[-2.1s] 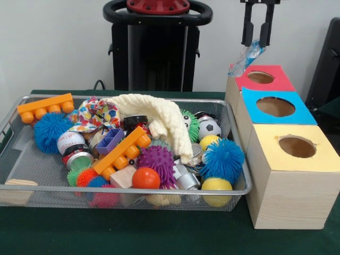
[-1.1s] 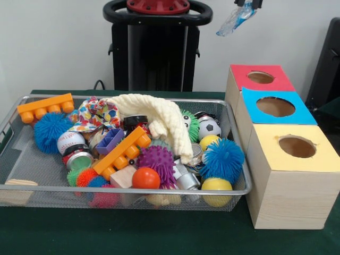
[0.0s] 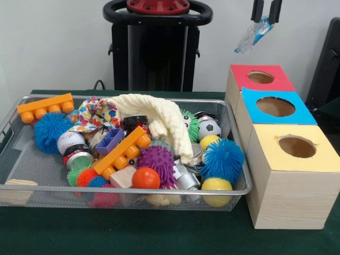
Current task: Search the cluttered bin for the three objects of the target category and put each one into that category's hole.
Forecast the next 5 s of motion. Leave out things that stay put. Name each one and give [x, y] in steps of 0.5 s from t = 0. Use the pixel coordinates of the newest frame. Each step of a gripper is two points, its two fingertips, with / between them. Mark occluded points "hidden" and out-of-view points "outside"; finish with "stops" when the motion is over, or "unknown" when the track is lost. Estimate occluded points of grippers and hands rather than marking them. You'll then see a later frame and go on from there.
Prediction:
crushed clear plastic bottle: [254, 35] [255, 50] [256, 65] [257, 72] [256, 79] [256, 84] [254, 91] [252, 95] [251, 96] [246, 85] [246, 79]
gripper: [265, 18]/[259, 17] [266, 35]/[261, 34] [265, 49]/[260, 49] [269, 57]/[264, 56] [266, 65]/[261, 64] [265, 70]/[260, 69] [265, 78]/[260, 77] [263, 83]/[258, 82] [263, 84]/[259, 83] [259, 72]/[255, 71] [257, 64]/[252, 62]

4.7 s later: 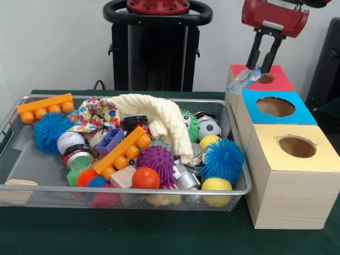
crushed clear plastic bottle: [244, 80] [246, 79] [249, 78] [251, 79] [252, 79] [251, 78] [247, 75] [245, 72] [246, 71] [251, 75] [266, 88]
gripper: [259, 70]/[254, 69] [257, 63]/[252, 62] [262, 65]/[258, 63] [265, 65]/[260, 64] [266, 66]/[261, 65] [266, 66]/[261, 65] [262, 62]/[257, 60] [259, 59]/[254, 57] [259, 58]/[255, 56] [261, 59]/[256, 57] [272, 67]/[267, 66]

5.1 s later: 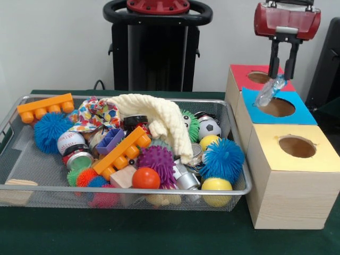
crushed clear plastic bottle: [270, 91] [281, 101] [278, 101] [271, 97] [273, 97] [278, 100] [278, 102] stops
gripper: [281, 75]/[276, 74] [296, 86]/[291, 86] [287, 87]/[282, 87] [279, 84]/[274, 84] [282, 84]/[278, 84] [287, 88]/[282, 88] [284, 92]/[279, 92] [283, 92]/[278, 92] [292, 92]/[271, 92] stops

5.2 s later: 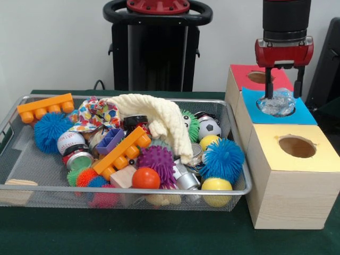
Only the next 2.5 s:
gripper: [290, 96]/[269, 96] [279, 97]/[279, 97] [279, 97]/[279, 97] [288, 97]/[268, 98] [288, 95]/[267, 96] [288, 88]/[266, 87]

